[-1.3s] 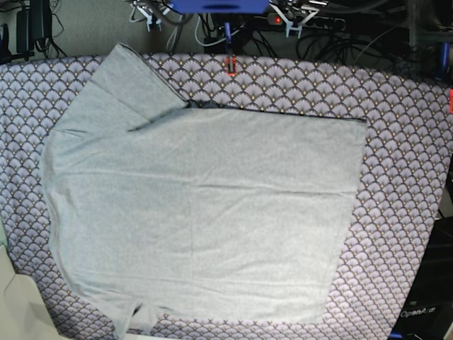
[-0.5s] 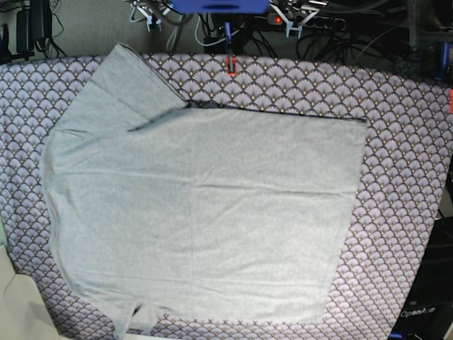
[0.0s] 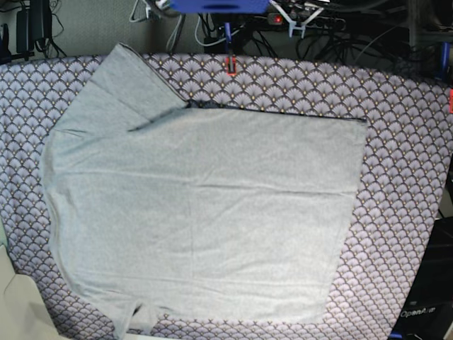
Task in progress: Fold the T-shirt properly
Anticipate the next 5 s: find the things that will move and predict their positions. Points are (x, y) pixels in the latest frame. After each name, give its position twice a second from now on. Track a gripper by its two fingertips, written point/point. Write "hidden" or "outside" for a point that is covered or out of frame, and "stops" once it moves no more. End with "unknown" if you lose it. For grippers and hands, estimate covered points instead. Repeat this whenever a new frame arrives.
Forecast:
robot's left gripper: (289, 8)/(288, 8) (301, 16)/(301, 16) (307, 3)/(307, 3) outside outside (374, 74)/(374, 74) (389, 129)/(389, 129) (384, 141)/(365, 140) (367, 137)/(348, 137) (361, 132)/(343, 133) (356, 131)/(355, 131)
robot's right gripper: outside outside outside outside outside (93, 48)/(91, 48) (105, 100)/(104, 101) (111, 104)/(100, 106) (109, 105)/(98, 107) (107, 105)/(96, 108) (90, 110)/(79, 112)

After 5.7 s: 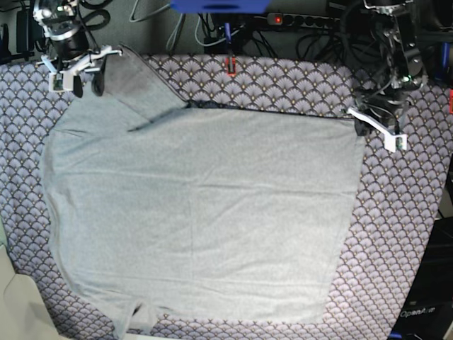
grey T-shirt: (195, 202) (195, 202) (195, 202) (195, 204) (194, 214) (193, 232) (194, 244) (194, 247) (194, 248) stops
robot's left gripper: (356, 131)/(354, 131) (355, 131)/(354, 131) (355, 131)/(354, 131) (353, 135)/(351, 135) (357, 174)/(356, 175) (354, 195)/(353, 195) (350, 230)/(348, 230) (338, 251)/(337, 251) (341, 264)/(340, 264) (341, 257)/(340, 257) (345, 259)/(344, 259)
robot's right gripper: (101, 95)/(83, 96) (100, 90)/(84, 90) (94, 90)/(92, 90) (80, 114)/(79, 114) (64, 155)/(63, 155) (67, 196)/(66, 196) (73, 226)/(71, 227) (75, 251)/(73, 252) (87, 261)/(86, 261) (78, 269)/(77, 269) (78, 267)/(77, 267)

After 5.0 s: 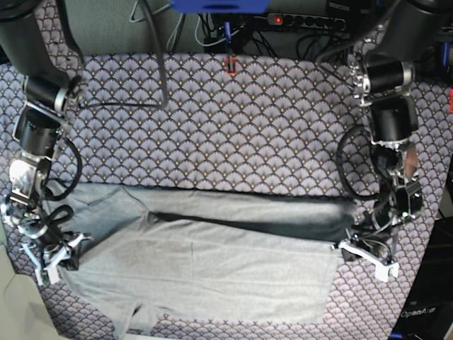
grey T-shirt: (194, 251) (194, 251) (194, 251) (194, 251) (194, 251) (194, 251) (194, 251) (194, 251) (194, 251) (194, 238) (194, 225)
robot's left gripper: (345, 259)/(344, 259) (352, 256)/(338, 260) (352, 235)/(333, 238) (346, 194)/(329, 198) (355, 192)/(339, 199) (352, 206)/(337, 214) (339, 209)/(334, 212) (339, 210)/(338, 211) (340, 210)/(339, 210) (347, 217)/(347, 217) (356, 184)/(355, 184)
robot's right gripper: (78, 267)/(77, 267) (85, 265)/(70, 267) (87, 213)/(68, 219) (55, 194)/(37, 194) (55, 182)/(38, 181) (56, 180)/(38, 179) (48, 182)/(32, 180) (52, 185)/(36, 184) (62, 192)/(52, 193) (51, 180)/(49, 180) (45, 148)/(43, 148)

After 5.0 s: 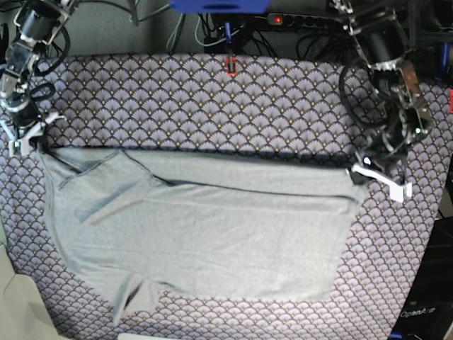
grey T-shirt: (194, 225) (193, 190) (192, 155) (191, 151) stops
robot's left gripper: (356, 184)/(355, 184) (371, 138)/(370, 138) (369, 94)/(368, 94) (366, 93)/(365, 93) (369, 93)/(356, 93) (376, 100)/(363, 99) (378, 109)/(365, 107) (380, 123)/(366, 121) (375, 136)/(360, 133) stops
robot's right gripper: (45, 148)/(43, 148) (34, 109)/(32, 109) (16, 84)/(14, 83) (25, 72)/(23, 71) (30, 71)/(22, 68) (30, 71)/(20, 68) (45, 40)/(28, 35) outside outside (34, 94)/(18, 86) (59, 119)/(40, 116)

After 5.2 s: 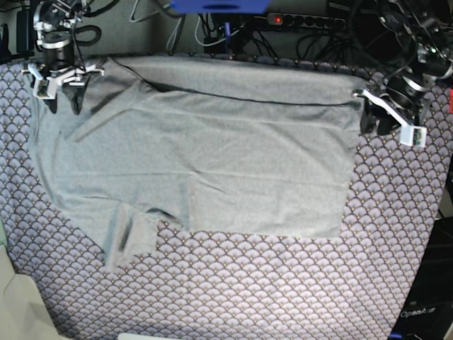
robot's left gripper: (376, 133)/(361, 131) (376, 131)/(361, 129) (375, 131)/(361, 129) (375, 131)/(361, 128) (384, 127)/(370, 125) (385, 127)/(370, 125) (385, 127)/(370, 125) (385, 127)/(371, 125) (386, 132)/(371, 130) (386, 131)/(371, 129) (385, 127)/(371, 126)
robot's right gripper: (77, 112)/(57, 111) (61, 100)/(40, 101) (72, 93)/(51, 95) (75, 92)/(55, 93) (74, 92)/(54, 91) (66, 99)/(61, 99) (81, 132)/(76, 133) (68, 140)/(62, 141) (80, 112)/(64, 113) (73, 122)/(72, 122) (87, 149)/(86, 149)

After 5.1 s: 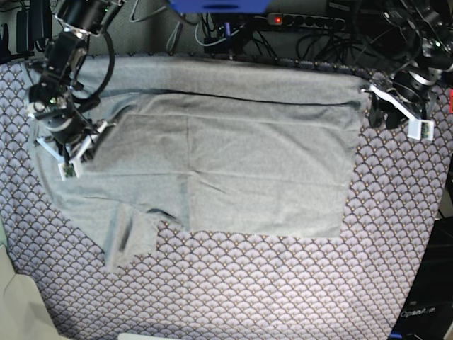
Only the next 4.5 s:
robot's left gripper: (385, 127)/(370, 125) (385, 127)/(371, 125) (386, 128)/(371, 126) (393, 131)/(363, 127) (393, 128)/(363, 124) (392, 123)/(362, 119) (392, 124)/(363, 120) (393, 129)/(363, 125) stops
robot's right gripper: (93, 158)/(92, 159) (96, 194)/(94, 194) (100, 159)/(98, 160) (89, 164)/(80, 167) (99, 123)/(98, 124) (129, 150)/(128, 150) (78, 130)/(77, 131) (64, 100)/(56, 102) (63, 85)/(54, 87) (65, 90)/(57, 92)

